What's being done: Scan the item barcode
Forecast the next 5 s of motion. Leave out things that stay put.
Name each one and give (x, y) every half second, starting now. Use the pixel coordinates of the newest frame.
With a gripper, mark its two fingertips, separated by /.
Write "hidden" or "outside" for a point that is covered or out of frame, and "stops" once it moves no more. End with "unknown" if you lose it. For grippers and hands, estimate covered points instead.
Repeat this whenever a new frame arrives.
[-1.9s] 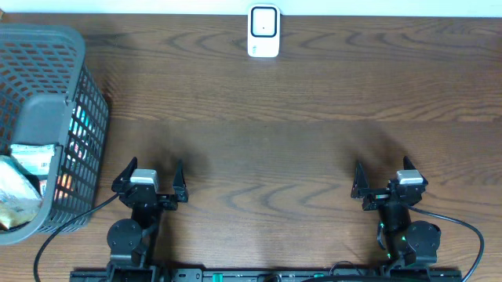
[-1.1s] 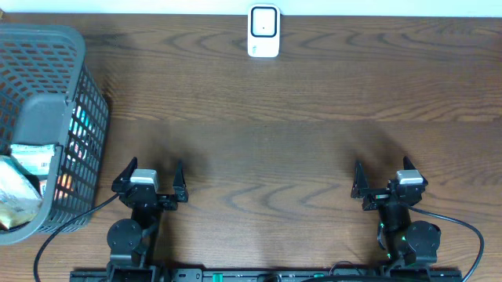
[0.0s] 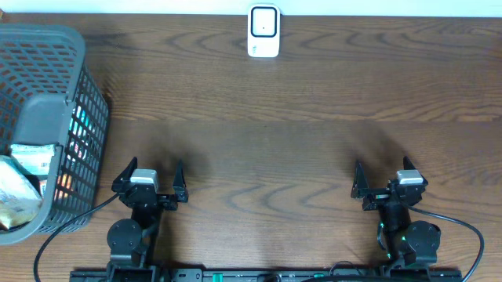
left gripper: (135, 157)/(180, 160) (151, 151)/(195, 162) (138, 143)/(189, 163) (106, 123)/(168, 143) (99, 60)/(166, 77) outside outside outside outside outside (19, 137)/(53, 133)

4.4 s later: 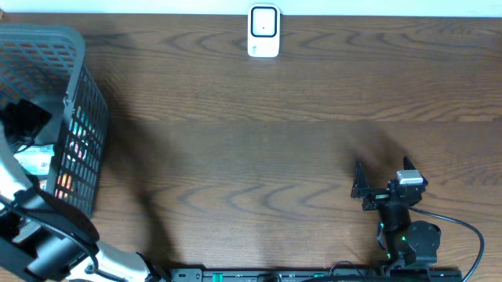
left gripper: outside (17, 137)/(52, 133) (27, 137)/(56, 133) (24, 133)/(53, 129) (23, 131)/(51, 127) (30, 137)/(57, 135) (36, 142)/(61, 140) (34, 139)/(59, 137) (36, 141)/(61, 138) (40, 146)/(65, 143) (42, 147)/(65, 144)

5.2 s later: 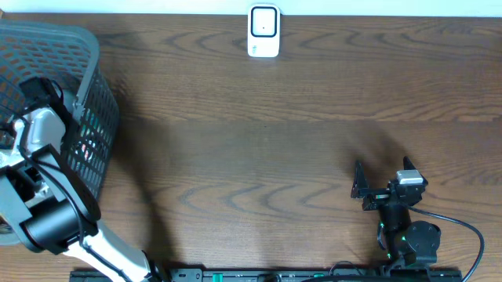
small teal packet: hidden hidden hidden hidden (39, 155) hidden (42, 72) (160, 59) (257, 80) (288, 102) (292, 110)
left gripper: (41, 147)/(64, 144) (38, 147)/(61, 149) (36, 146)/(49, 163) (39, 149)/(46, 159) (37, 146)/(44, 156) (12, 121)/(20, 129) (37, 73)/(48, 79) (156, 61)/(166, 67) (253, 81)/(260, 87) (283, 101)/(292, 105) (282, 102)/(295, 108)

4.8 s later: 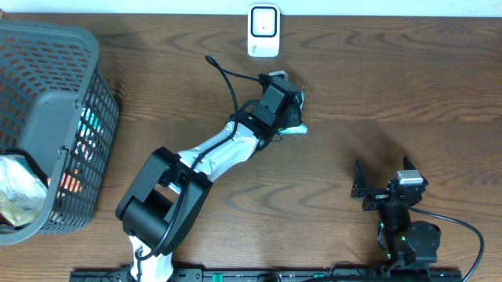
left gripper: (286, 107)/(296, 112) (275, 93)/(293, 102) (181, 76)/(200, 98) (58, 97)/(91, 120) (0, 88)/(28, 105) outside (3, 163)/(28, 165) (7, 170)/(34, 170) (12, 176)/(37, 175) (18, 176)/(28, 175) outside

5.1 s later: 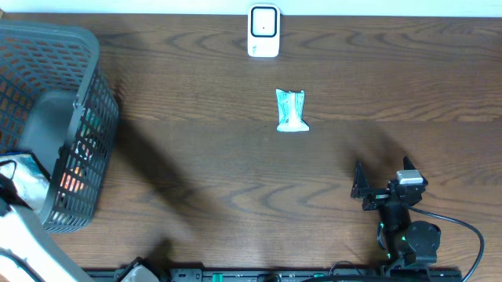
white snack bag with blue edges: (19, 188) (19, 188) (19, 188) (19, 190) (21, 179) (21, 179) (18, 169) (16, 133) (82, 112) (165, 96) (204, 99)
left gripper: outside outside (5, 171)/(33, 169) (9, 180)/(37, 176) (23, 173)/(34, 171) (23, 174)/(33, 171) (20, 164)/(30, 162) (13, 134)/(22, 137) (79, 113)/(88, 117) (165, 95)/(173, 98) (208, 96)/(216, 99)

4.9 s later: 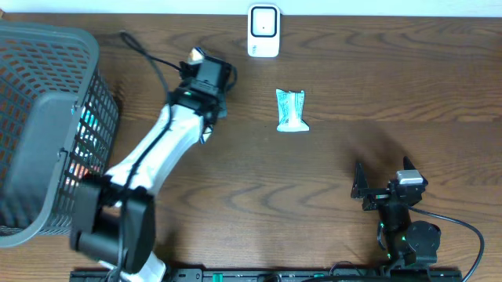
white snack bag with blue edges: (203, 96) (209, 111) (223, 115) (220, 111) (220, 111) (215, 113) (207, 117) (207, 117) (211, 113) (227, 107) (227, 107)
left gripper: (206, 93)/(214, 96) (213, 105)/(221, 108) (221, 106)/(230, 110) (214, 92)/(253, 105) (211, 94)/(242, 105) (205, 99)/(230, 109) (196, 99)/(221, 108) (194, 90)/(222, 98) (201, 100)/(227, 107) (212, 96)/(235, 109) (204, 99)/(227, 116)

